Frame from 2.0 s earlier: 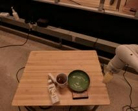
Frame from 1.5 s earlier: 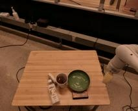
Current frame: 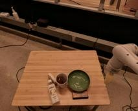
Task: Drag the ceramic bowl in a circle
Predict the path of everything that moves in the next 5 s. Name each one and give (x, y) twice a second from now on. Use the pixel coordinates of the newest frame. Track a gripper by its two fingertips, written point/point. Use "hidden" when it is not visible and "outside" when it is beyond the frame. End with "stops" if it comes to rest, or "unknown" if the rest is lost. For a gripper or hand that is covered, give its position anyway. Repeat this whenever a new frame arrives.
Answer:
robot's right gripper: (107, 84)/(107, 70) (109, 88)/(102, 73) (110, 88)/(100, 74) (110, 87)/(96, 75) (110, 87)/(94, 78) (109, 86)/(92, 79) (108, 84)/(91, 81) (105, 83)/(89, 82) (100, 75)/(88, 78) (101, 74)/(90, 77) (96, 70)/(85, 74)

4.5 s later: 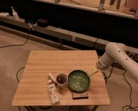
green ceramic bowl: (79, 81) (79, 81) (79, 81) (79, 81) (79, 81) (79, 80) (79, 78) (81, 74) (82, 71) (83, 68) (83, 67)
robot's right gripper: (101, 74)/(90, 77) (96, 70)/(85, 74) (96, 69)/(85, 73) (93, 69)/(83, 74) (91, 71)/(82, 76) (88, 74)/(82, 78) (86, 74)/(84, 75) (92, 71)/(91, 71) (101, 69)/(99, 69) (101, 65)/(99, 66) (91, 66)/(90, 66)

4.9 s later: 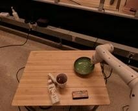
green ceramic bowl: (84, 66) (77, 74) (89, 80) (93, 73) (87, 69) (75, 68) (75, 76) (88, 79) (91, 70) (86, 66) (78, 71)
robot's right gripper: (93, 65)/(92, 66) (87, 70)/(85, 71) (100, 77)/(98, 78) (107, 73)/(105, 73) (99, 67)/(98, 67) (85, 67)/(83, 67) (85, 74)/(84, 74) (98, 77)/(97, 77) (102, 69)/(100, 69) (94, 65)/(93, 65) (83, 67)/(81, 68)

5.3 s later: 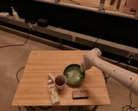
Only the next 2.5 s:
green ceramic bowl: (74, 75) (84, 77) (86, 74) (84, 70) (74, 73) (74, 83)
white paper cup: (60, 82) (60, 82) (60, 82) (60, 82) (60, 83) (57, 86)
small white bottle: (53, 92) (53, 92) (53, 92) (53, 92) (53, 93) (51, 94)
robot's right gripper: (85, 72)/(83, 73) (96, 75)/(94, 76) (102, 73)/(100, 73) (93, 69)/(91, 69) (81, 70)/(80, 71) (87, 80)/(86, 81)

